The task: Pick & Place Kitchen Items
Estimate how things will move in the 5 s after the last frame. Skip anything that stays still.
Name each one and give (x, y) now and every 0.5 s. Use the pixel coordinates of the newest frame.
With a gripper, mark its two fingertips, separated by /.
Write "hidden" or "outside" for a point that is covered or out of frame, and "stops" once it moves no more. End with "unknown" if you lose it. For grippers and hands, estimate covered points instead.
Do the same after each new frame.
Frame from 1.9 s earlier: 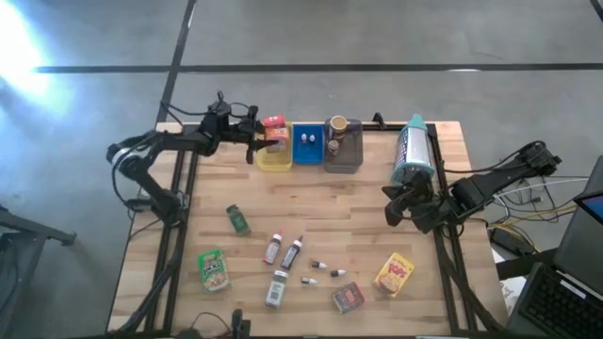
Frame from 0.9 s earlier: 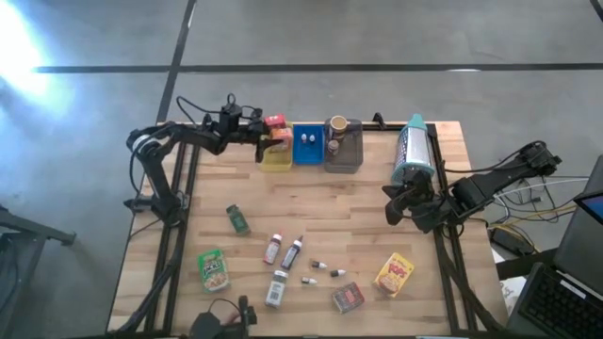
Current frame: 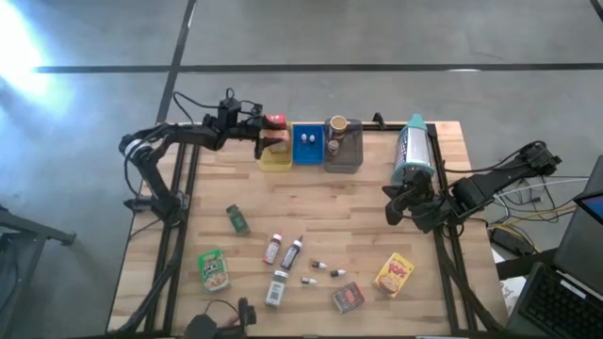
robot's left gripper: (282, 128)/(283, 139) (278, 127)/(279, 135) (277, 134)/(277, 134) (274, 136)/(274, 136) (277, 136)/(277, 136) (281, 131)/(281, 131) (273, 122)/(273, 122) (260, 126)/(260, 126) (269, 127)/(269, 127) (257, 121)/(257, 121) (259, 122)/(259, 122)

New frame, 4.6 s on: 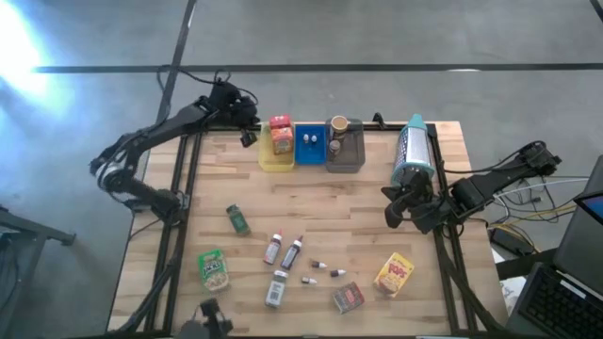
robot's left gripper: (259, 121)/(259, 121) (259, 125)/(259, 126) (263, 148)/(263, 148) (267, 188)/(267, 193) (268, 182)/(266, 200) (256, 184)/(250, 199) (239, 186)/(228, 197) (236, 189)/(223, 196) (240, 200)/(227, 208) (241, 205)/(228, 212) (241, 208)/(229, 215)
robot's right gripper: (382, 190)/(382, 190) (382, 188)/(382, 188) (382, 188)/(382, 188) (382, 188)/(382, 188) (382, 187)/(382, 187) (383, 182)/(383, 182) (385, 176)/(385, 176) stops

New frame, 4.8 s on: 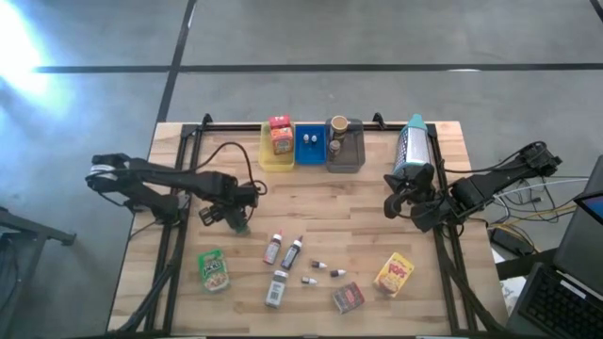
green spice jar: (238, 220) (238, 220) (239, 220) (256, 216) (287, 204) (314, 195) (340, 186) (356, 180) (366, 178) (381, 178) (389, 180)
robot's left gripper: (240, 207)/(227, 214) (243, 209)/(231, 215) (243, 209)/(233, 215) (258, 201)/(249, 210) (287, 194)/(284, 206) (306, 194)/(303, 206) (333, 178)/(330, 191) (347, 174)/(343, 188) (359, 173)/(356, 186) (381, 177)/(378, 191) (392, 177)/(387, 191)
robot's right gripper: (384, 176)/(384, 176) (384, 176)/(384, 176) (384, 176)/(384, 176) (383, 179)/(383, 179) (373, 182)/(373, 182) (368, 197)/(370, 194) (366, 202)/(373, 184) (367, 196)/(376, 174) (376, 194)/(384, 175) (390, 189)/(399, 174) (388, 193)/(396, 173)

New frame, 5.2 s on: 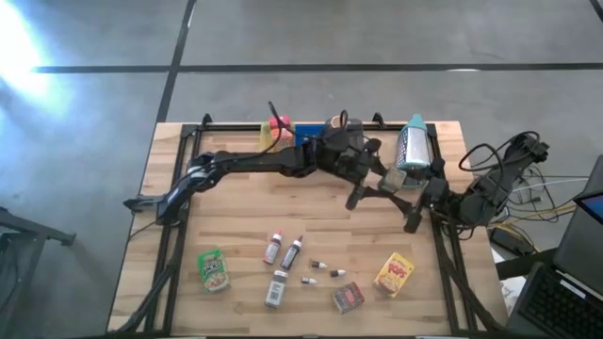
green spice jar: (391, 182) (392, 183) (392, 183) (397, 179) (394, 180) (378, 193) (368, 190) (365, 187) (361, 185) (358, 182) (360, 175)
robot's left gripper: (397, 178)/(392, 194) (398, 180)/(393, 196) (398, 181)/(392, 197) (377, 175)/(371, 193) (363, 163)/(359, 181) (360, 179)/(352, 186) (351, 184)/(348, 183) (350, 190)/(349, 186) (351, 192)/(350, 189) stops
robot's right gripper: (385, 192)/(395, 171) (380, 191)/(389, 171) (382, 188)/(388, 174) (384, 185)/(391, 171) (382, 183)/(391, 169) (370, 194)/(375, 184) (363, 189)/(364, 183) (358, 186)/(358, 180) (356, 183)/(356, 177) (353, 181)/(353, 174) (353, 175)/(353, 169)

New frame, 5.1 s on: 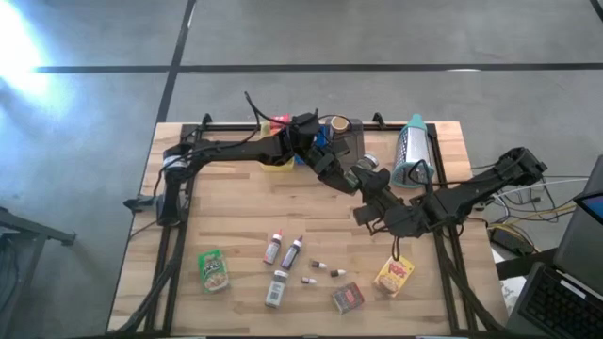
green spice jar: (360, 173) (358, 174) (357, 176) (355, 177) (353, 178) (351, 179) (350, 179) (347, 184) (342, 190) (341, 187) (344, 186)
robot's left gripper: (354, 193)/(352, 191) (354, 190)/(351, 188) (355, 189)/(353, 186) (355, 188)/(354, 186) (356, 186)/(353, 186) (354, 188)/(347, 192) (349, 186)/(344, 194) (343, 177)/(341, 189) (337, 185)/(332, 198) (334, 179)/(330, 192) (339, 177)/(335, 191)
robot's right gripper: (353, 175)/(353, 169) (352, 176)/(351, 170) (350, 178)/(349, 172) (350, 178)/(349, 172) (358, 171)/(362, 159) (368, 174)/(383, 159) (378, 184)/(394, 167) (377, 195)/(387, 177) (377, 202)/(382, 186) (367, 201)/(375, 179) (360, 197)/(369, 174)

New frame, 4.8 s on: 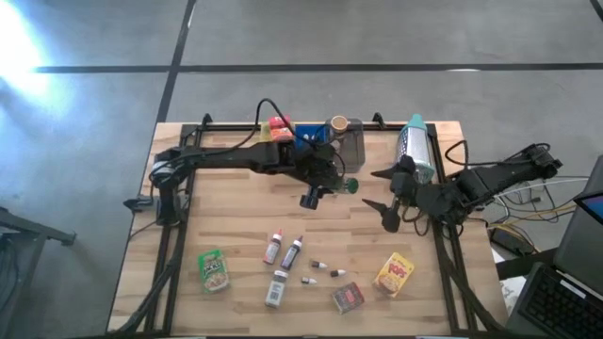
green spice jar: (343, 186) (346, 186) (347, 186) (347, 186) (347, 186) (347, 185) (348, 181) (352, 165) (357, 146) (353, 137) (350, 134)
robot's left gripper: (337, 177)/(333, 191) (341, 177)/(337, 191) (341, 179)/(337, 192) (341, 178)/(337, 192) (342, 177)/(338, 191) (342, 177)/(338, 191) (336, 169)/(331, 189) (310, 153)/(311, 174) (300, 142)/(305, 164) stops
robot's right gripper: (363, 200)/(371, 175) (354, 197)/(361, 175) (345, 197)/(351, 177) (345, 192)/(350, 176) (346, 192)/(351, 175) (346, 189)/(350, 176) (347, 188)/(351, 175) (353, 173)/(358, 161) (359, 150)/(364, 140) (356, 142)/(361, 133) (353, 141)/(356, 131)

